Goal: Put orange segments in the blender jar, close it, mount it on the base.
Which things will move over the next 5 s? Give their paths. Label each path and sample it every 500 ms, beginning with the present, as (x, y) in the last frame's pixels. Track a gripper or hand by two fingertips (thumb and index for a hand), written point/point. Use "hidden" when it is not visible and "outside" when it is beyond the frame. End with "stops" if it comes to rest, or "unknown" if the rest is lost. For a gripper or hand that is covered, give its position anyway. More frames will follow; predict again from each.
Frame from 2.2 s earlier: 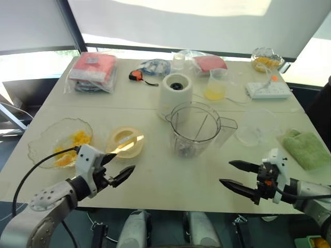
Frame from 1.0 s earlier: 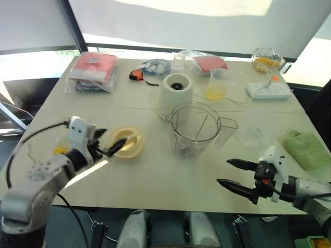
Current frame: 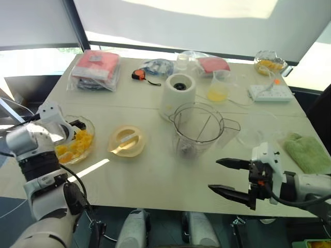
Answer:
orange segment: (81, 135) (81, 135) (76, 133) (60, 127) (127, 83) (193, 94) (201, 120) (192, 144) (186, 154) (184, 153) (183, 154)
clear plastic measuring cup: (260, 130) (260, 130) (261, 130) (262, 130) (264, 132) (262, 131) (261, 130) (261, 130) (257, 129) (255, 127) (257, 117)
clear blender jar: (198, 131) (198, 131) (199, 131) (199, 131) (201, 132) (199, 131) (198, 131) (198, 131) (194, 131) (192, 131) (191, 131)
left gripper: (72, 126)/(85, 127) (76, 130)/(87, 130) (74, 130)/(83, 131) (65, 123)/(68, 130) (133, 80)/(136, 84) (198, 91)/(202, 98) (198, 94)/(205, 105) (177, 80)/(188, 97) (155, 94)/(167, 114) (141, 117)/(153, 137) (138, 118)/(150, 138)
right gripper: (207, 185)/(216, 161) (206, 182)/(215, 158) (206, 180)/(214, 156) (206, 177)/(215, 156) (223, 165)/(236, 149) (234, 152)/(252, 142) (247, 150)/(268, 144) (266, 149)/(292, 150) (273, 141)/(300, 144) (269, 134)/(289, 135) (273, 121)/(288, 122)

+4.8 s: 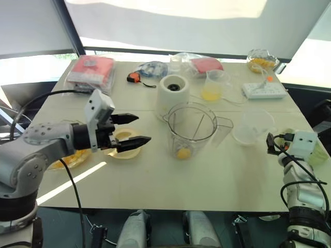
clear plastic measuring cup: (254, 127) (262, 102) (270, 76) (269, 55) (230, 68) (213, 78) (210, 86) (210, 87) (212, 87) (210, 83) (255, 88)
left gripper: (139, 118)/(152, 138) (137, 119)/(149, 139) (135, 119)/(146, 139) (133, 121)/(144, 141) (133, 120)/(144, 139) (133, 119)/(145, 139) (135, 119)/(146, 138) (136, 118)/(147, 137) (137, 119)/(148, 138) (138, 118)/(149, 138) (138, 113)/(150, 133)
right gripper: (269, 132)/(285, 134) (278, 105)/(291, 104) (286, 78)/(297, 75) (286, 54)/(296, 49) (247, 57)/(253, 49) (228, 60)/(232, 52) (222, 62)/(225, 54) (220, 61)/(223, 53) (219, 58)/(221, 52) (222, 55)/(222, 48) (266, 79)/(272, 74)

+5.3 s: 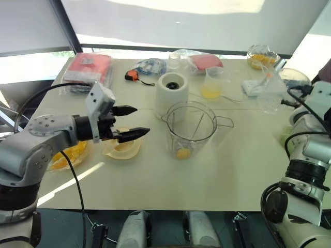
clear plastic measuring cup: (282, 91) (271, 103) (259, 111) (254, 117) (257, 118) (258, 119) (260, 121) (261, 121) (261, 121) stops
cream blender lid: (122, 144) (120, 144) (119, 145) (120, 144) (123, 143) (124, 143) (125, 142) (125, 138) (156, 123) (195, 105) (197, 121)
left gripper: (138, 110)/(151, 129) (136, 112)/(149, 132) (134, 112)/(148, 131) (131, 113)/(144, 131) (119, 113)/(131, 130) (118, 118)/(126, 135) (125, 127)/(130, 143) (127, 129)/(130, 138) (161, 115)/(161, 124) (202, 98)/(200, 109) (204, 116)/(200, 126)
right gripper: (292, 94)/(303, 90) (280, 108)/(290, 105) (268, 119)/(277, 118) (258, 126)/(276, 127) (255, 128)/(282, 129) (257, 162)/(286, 157) (249, 168)/(274, 157) (242, 162)/(263, 152) (235, 160)/(255, 151) (227, 159)/(247, 150) (221, 157)/(243, 150)
human hand: outside outside outside outside (325, 75)/(320, 80) (329, 93)/(326, 97) outside outside outside outside outside

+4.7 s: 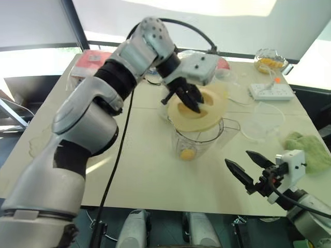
orange segment: (187, 154) (188, 155) (185, 156) (184, 156) (182, 156) (184, 157) (190, 158) (192, 159) (191, 158) (195, 144) (208, 115)
clear plastic measuring cup: (262, 121) (263, 122) (261, 122) (258, 122) (253, 122) (257, 125) (262, 129) (265, 131) (265, 128) (267, 124) (265, 123)
cream blender lid: (198, 107) (196, 126) (191, 127) (192, 125) (188, 125) (192, 126) (199, 126) (202, 126) (198, 123) (202, 102) (224, 60)
clear blender jar: (197, 131) (196, 134) (192, 135) (191, 134) (188, 134) (191, 135) (197, 136) (200, 137) (197, 135) (202, 119) (219, 86)
left gripper: (204, 102)/(200, 113) (203, 121)/(199, 130) (199, 122)/(195, 130) (200, 120)/(196, 129) (195, 120)/(192, 129) (198, 119)/(197, 128) (203, 119)/(204, 126) (205, 118)/(208, 126) (202, 109)/(205, 122) (186, 96)/(193, 117) (156, 99)/(168, 117)
right gripper: (224, 158)/(245, 150) (219, 154)/(241, 147) (213, 144)/(236, 138) (210, 141)/(233, 134) (210, 135)/(223, 134) (213, 135)/(221, 133) (219, 136)/(226, 134) (221, 136)/(229, 134) (219, 132)/(227, 130) (226, 114)/(234, 110) (247, 79)/(255, 75)

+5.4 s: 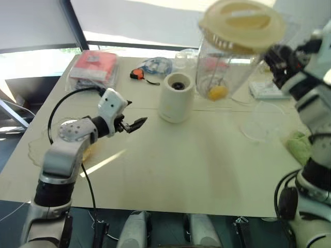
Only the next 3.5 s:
orange segment: (218, 92) (196, 72) (184, 76) (181, 81) (179, 86) stops
cream blender lid: (242, 26) (211, 5) (192, 14) (188, 23) (186, 30) stops
clear blender jar: (233, 59) (205, 41) (189, 48) (186, 55) (184, 60) stops
left gripper: (132, 102)/(148, 118) (130, 108)/(147, 123) (127, 109)/(145, 123) (127, 109)/(145, 122) (128, 108)/(145, 122) stops
right gripper: (264, 52)/(272, 47) (232, 36)/(240, 33) (216, 40)/(223, 38) (212, 47)/(220, 45) (210, 54)/(219, 53) (209, 57)/(220, 56) (204, 66)/(224, 64) (202, 82)/(227, 79)

